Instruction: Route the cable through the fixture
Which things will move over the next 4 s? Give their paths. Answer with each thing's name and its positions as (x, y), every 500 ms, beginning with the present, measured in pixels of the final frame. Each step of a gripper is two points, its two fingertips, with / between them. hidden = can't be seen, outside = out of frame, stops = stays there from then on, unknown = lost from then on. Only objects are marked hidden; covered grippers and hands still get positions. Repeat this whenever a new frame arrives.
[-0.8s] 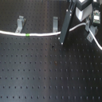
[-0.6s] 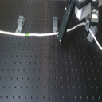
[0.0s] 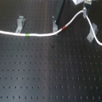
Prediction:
white cable with green and red marks: (57, 32) (57, 32) (58, 29) (58, 29) (57, 27) (57, 26) (57, 28) stops
robot gripper: (84, 18)/(86, 16) (85, 18)/(86, 16) (86, 17)/(87, 15) (87, 17)/(88, 16) (89, 18)/(91, 16) (92, 18)/(93, 16) (91, 19)/(92, 17) (89, 19)/(91, 18) (89, 19)/(90, 18)

